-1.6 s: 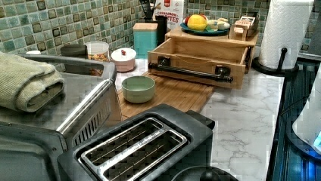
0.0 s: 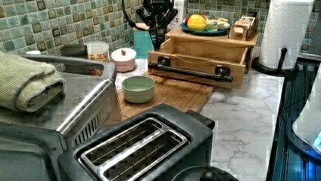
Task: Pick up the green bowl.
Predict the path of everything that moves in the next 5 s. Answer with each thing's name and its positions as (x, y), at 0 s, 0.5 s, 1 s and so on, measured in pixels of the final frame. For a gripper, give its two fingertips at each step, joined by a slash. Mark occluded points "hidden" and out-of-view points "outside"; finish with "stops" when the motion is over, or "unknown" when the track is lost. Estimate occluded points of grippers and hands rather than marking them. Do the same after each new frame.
green bowl: (138, 89) (138, 89) (138, 89) (138, 89) (138, 89) (138, 89) (139, 90) (137, 89) (139, 89) (145, 71) (140, 35)
black robot gripper: (155, 50)/(158, 50) (146, 57)/(164, 58) (137, 66)/(165, 66) (134, 80)/(162, 81) (133, 83)/(159, 87) (139, 92)/(166, 97) (145, 95)/(160, 101) (149, 94)/(153, 98) (152, 94)/(155, 97) (159, 76)/(164, 79) (156, 41)/(159, 42)

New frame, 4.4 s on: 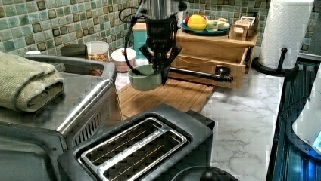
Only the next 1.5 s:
green bowl: (145, 78) (142, 43) (137, 14) (139, 5)
black robot gripper: (159, 83)/(164, 86) (158, 48)/(162, 50) (153, 21)/(156, 22) (154, 10)/(157, 11)

